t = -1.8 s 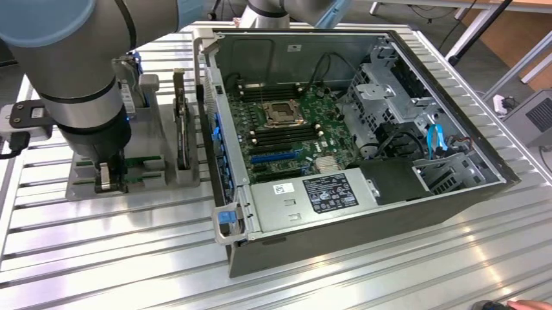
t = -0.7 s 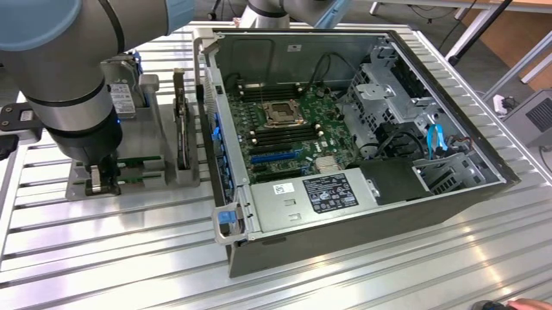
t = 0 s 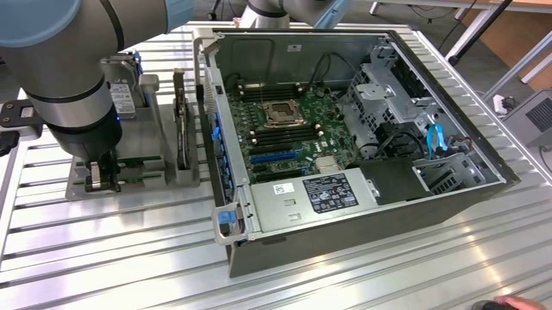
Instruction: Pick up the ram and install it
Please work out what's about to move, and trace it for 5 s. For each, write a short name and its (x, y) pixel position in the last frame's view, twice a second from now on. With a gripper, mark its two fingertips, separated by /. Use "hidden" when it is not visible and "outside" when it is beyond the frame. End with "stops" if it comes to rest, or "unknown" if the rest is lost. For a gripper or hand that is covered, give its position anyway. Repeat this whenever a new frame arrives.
green RAM stick: (117, 179) (117, 179) (117, 179) (117, 179) (117, 179) (117, 179) (117, 179) (115, 178) (113, 173) (110, 169) (108, 166)
black robot gripper: (106, 184)/(107, 175) (106, 184)/(107, 175) (106, 184)/(107, 175) (106, 183)/(107, 177) (107, 181)/(107, 178) (107, 181)/(107, 178) (106, 181)/(106, 178) (105, 179)/(105, 177) (102, 175)/(102, 172) (98, 171)/(98, 168) (95, 167)/(95, 164)

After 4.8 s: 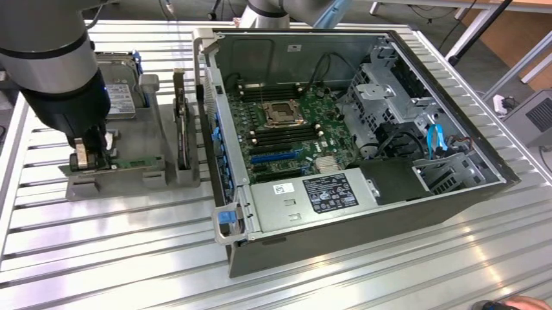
green RAM stick: (109, 167) (107, 163) (104, 159) (101, 154) (98, 149) (96, 145) (92, 139) (88, 132) (83, 123) (78, 114) (78, 110)
black robot gripper: (97, 169)/(97, 165) (94, 165)/(94, 162) (91, 161)/(91, 157) (89, 156)/(89, 152) (87, 151)/(87, 148) (86, 147)/(86, 143) (83, 140)/(83, 137) (79, 133)/(79, 130) (74, 124)/(74, 120) (69, 115)/(69, 111) (70, 111)/(70, 106)

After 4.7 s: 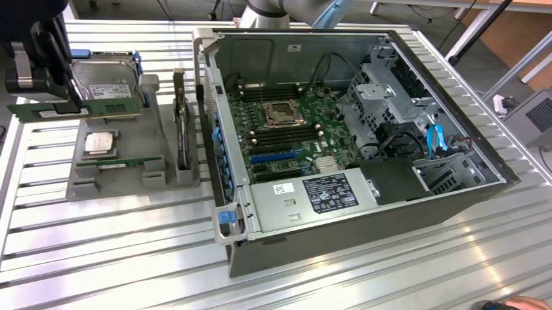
green RAM stick: (76, 110) (80, 109) (83, 108) (87, 107) (93, 107) (99, 106) (107, 106) (116, 105) (124, 105) (133, 104) (141, 103)
black robot gripper: (67, 111)/(67, 107) (72, 110)/(72, 106) (76, 110)/(76, 105) (80, 109)/(80, 104) (86, 108)/(86, 104) (93, 107)/(93, 103) (101, 107)/(101, 102) (109, 107)/(109, 102) (118, 106)/(118, 102) (126, 106)/(126, 101) (135, 105)/(135, 101)

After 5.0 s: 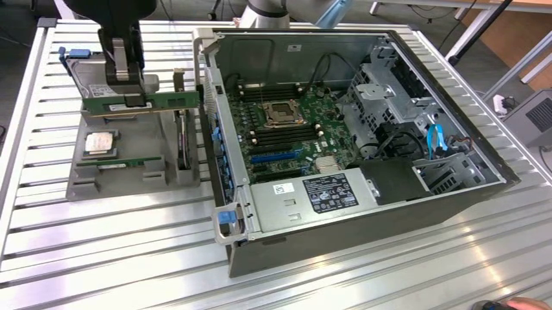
green RAM stick: (141, 103) (147, 103) (154, 103) (162, 102) (168, 102) (173, 102) (178, 102) (185, 102) (198, 101) (211, 100) (224, 99)
black robot gripper: (135, 105)/(135, 101) (141, 104)/(141, 100) (148, 104)/(148, 100) (157, 103)/(157, 99) (163, 103)/(163, 99) (168, 103)/(168, 99) (173, 102)/(173, 98) (179, 102)/(179, 98) (193, 102)/(193, 97) (207, 101)/(207, 97) (221, 100)/(221, 96)

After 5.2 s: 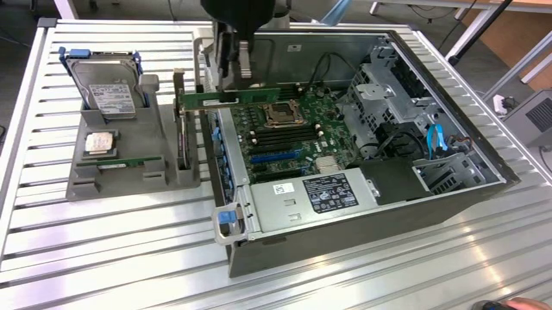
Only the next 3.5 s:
green RAM stick: (229, 98) (249, 96) (269, 94) (289, 92) (306, 90) (313, 90) (319, 89) (326, 89)
black robot gripper: (227, 100)/(227, 96) (247, 98)/(247, 94) (267, 95)/(267, 91) (287, 93)/(287, 89) (305, 91)/(304, 88) (312, 91)/(311, 87) (318, 90)/(317, 87) (325, 90)/(324, 86)

